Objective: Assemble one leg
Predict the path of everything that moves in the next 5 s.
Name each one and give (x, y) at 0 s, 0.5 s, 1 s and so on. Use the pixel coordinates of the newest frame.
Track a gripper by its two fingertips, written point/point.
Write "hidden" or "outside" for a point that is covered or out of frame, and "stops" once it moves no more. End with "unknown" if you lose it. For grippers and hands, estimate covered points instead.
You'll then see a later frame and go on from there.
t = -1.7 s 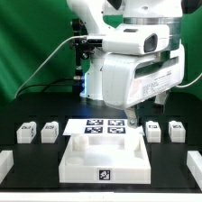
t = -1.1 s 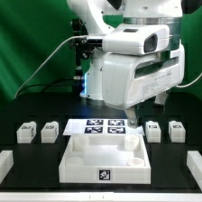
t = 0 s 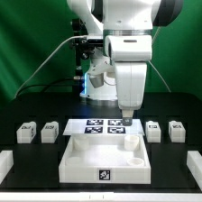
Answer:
white square tabletop: (105, 159) (105, 159) (109, 160) (117, 162) (124, 164) (137, 168) (154, 174) stops
robot gripper: (127, 125)/(127, 114) (112, 143)/(112, 129) (110, 149)/(109, 137) (115, 149)/(115, 140) (121, 148)/(121, 143) (131, 152)/(131, 149) (146, 160)/(145, 156) (146, 165)/(143, 152) (146, 167)/(142, 150) (147, 162)/(151, 147) (152, 150)/(172, 139)

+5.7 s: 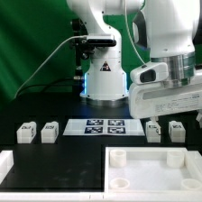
white table leg with tags: (177, 132) (177, 132) (177, 132) (177, 132) (178, 132) (179, 132) (180, 130) (177, 108) (176, 112) (200, 96) (200, 106)
robot gripper: (159, 134)/(200, 127) (159, 133)/(200, 128) (159, 131)/(198, 128) (159, 131)/(196, 130) (163, 131)/(192, 131) (169, 131)/(188, 131) (170, 130)/(187, 130) (167, 108)/(186, 107) (166, 113)/(186, 110) (188, 96)/(200, 93) (188, 106)/(200, 104)

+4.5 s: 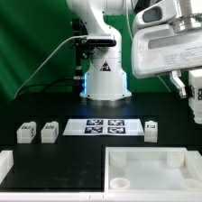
white table leg with tags: (200, 96) (200, 106) (200, 117) (199, 129) (190, 148) (191, 156) (192, 160) (193, 164) (192, 163) stops
robot gripper: (188, 96)/(200, 93) (188, 106)/(200, 104) (188, 117)/(200, 114) (186, 129)/(200, 127) (177, 147)/(200, 146) (179, 155)/(200, 153) (180, 159)/(200, 158) (181, 163)/(200, 162) (169, 164)/(200, 162) (167, 161)/(200, 158) (165, 158)/(200, 154)

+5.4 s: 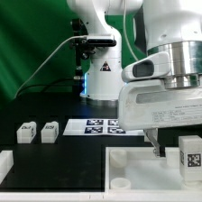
robot gripper: (163, 156)/(200, 151) (168, 154)/(200, 154) (176, 153)/(200, 153) (182, 151)/(200, 155) (188, 149)/(200, 158) (181, 145)/(200, 160) (172, 148)/(200, 156) (179, 152)/(200, 153) (181, 151)/(200, 158) (185, 150)/(200, 161) (185, 149)/(200, 162)

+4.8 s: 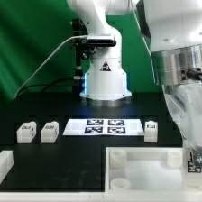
robot gripper: (189, 149)/(198, 163) (180, 149)/(200, 161) (174, 156)/(200, 160) (177, 156)/(200, 160) (181, 153)/(200, 162) (182, 152)/(200, 165) (174, 153)/(200, 162) (168, 159)/(200, 158) (178, 156)/(200, 160) (181, 153)/(196, 162) (182, 153)/(189, 166)

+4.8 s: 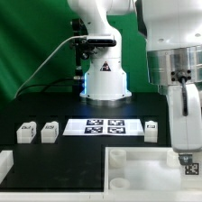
white square tabletop: (154, 174) (154, 174) (154, 174) (154, 174) (155, 174) (155, 174) (150, 174) (149, 174) (149, 174) (149, 174) (150, 174)
white table leg with tags: (192, 167) (192, 167) (192, 167) (192, 167) (192, 168) (192, 168) (187, 168) stops
robot gripper: (183, 154)/(187, 164) (180, 151)/(192, 168) (172, 150)/(200, 163) (167, 158)/(200, 161) (175, 159)/(200, 163) (177, 155)/(190, 165) (173, 155)/(178, 167) (171, 155)/(191, 165) (169, 158)/(200, 164) (169, 167)/(200, 168) (173, 168)/(198, 173)

